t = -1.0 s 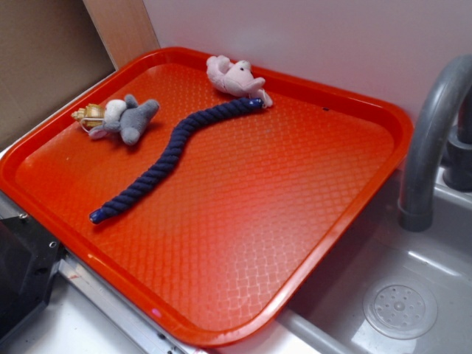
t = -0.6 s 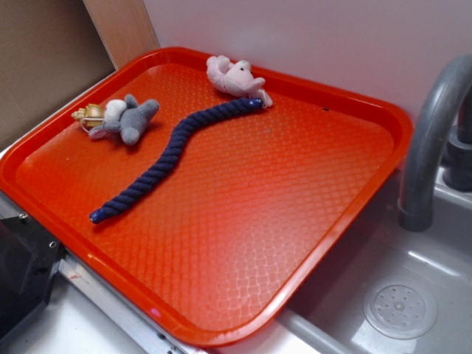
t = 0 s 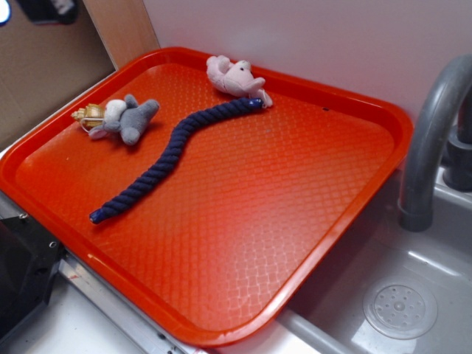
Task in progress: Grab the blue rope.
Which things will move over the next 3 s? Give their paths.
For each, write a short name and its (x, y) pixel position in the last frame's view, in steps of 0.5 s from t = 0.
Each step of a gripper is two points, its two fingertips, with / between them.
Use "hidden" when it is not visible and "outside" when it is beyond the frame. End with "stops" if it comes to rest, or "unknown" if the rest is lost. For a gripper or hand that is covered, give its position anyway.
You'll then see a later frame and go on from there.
blue rope: (174, 148) (174, 148) (174, 148) (174, 148) (176, 149) (176, 147) (147, 136)
robot's right gripper: (42, 24)/(97, 23) (115, 46)/(168, 47) (156, 92)/(206, 97) (177, 133)/(223, 141) (189, 146)/(229, 153) (198, 152)/(217, 155) (167, 124)/(186, 128)

